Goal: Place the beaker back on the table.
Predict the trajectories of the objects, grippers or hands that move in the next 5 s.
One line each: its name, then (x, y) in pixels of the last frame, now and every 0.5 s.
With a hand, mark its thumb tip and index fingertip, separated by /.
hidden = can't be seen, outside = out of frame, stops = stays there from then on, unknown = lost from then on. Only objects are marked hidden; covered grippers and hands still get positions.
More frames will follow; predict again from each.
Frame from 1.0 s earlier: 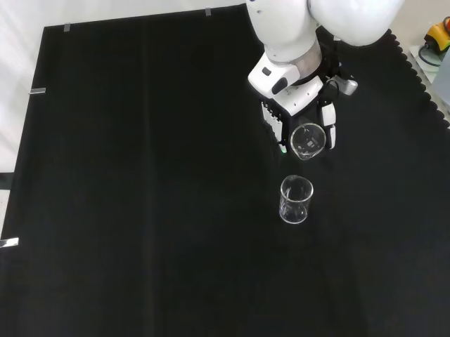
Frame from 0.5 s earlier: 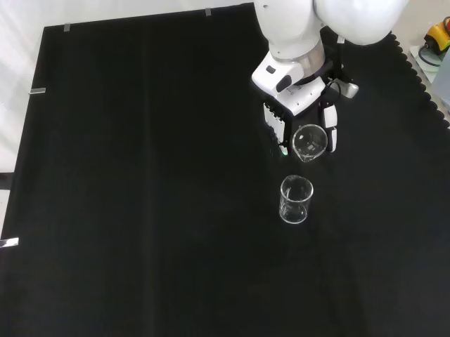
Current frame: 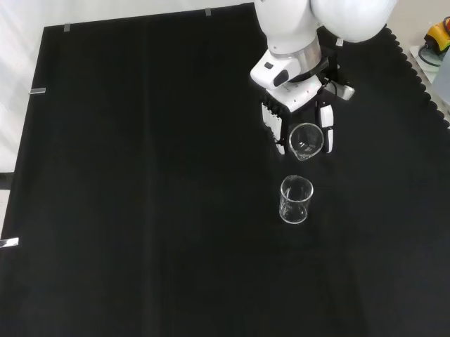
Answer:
clear glass beaker: (305, 143) (297, 138) (291, 140) (286, 142) (284, 144) (283, 147) (282, 150) (278, 151) (278, 154) (278, 157) (277, 157)
white five-fingered robot hand: (327, 152)/(284, 154) (319, 148)/(277, 150) (313, 150)/(273, 152) (309, 153)/(269, 155) (307, 153)/(268, 156) (306, 155)/(268, 159) (305, 157)/(267, 162) (302, 158)/(264, 163) (302, 161)/(264, 166) (302, 164)/(264, 169) (300, 166)/(263, 169)

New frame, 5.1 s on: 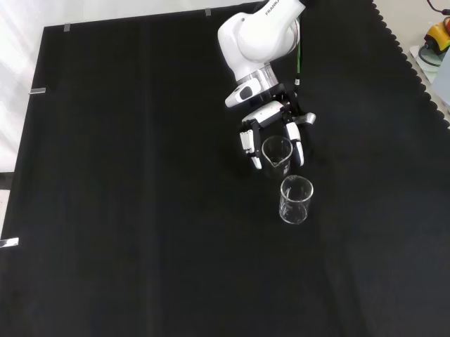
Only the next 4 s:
white five-fingered robot hand: (300, 166)/(262, 168) (300, 168)/(263, 170) (301, 169)/(264, 171) (301, 169)/(265, 171) (298, 166)/(263, 168) (293, 164)/(257, 167) (293, 163)/(254, 166) (292, 155)/(251, 156) (296, 143)/(254, 143)

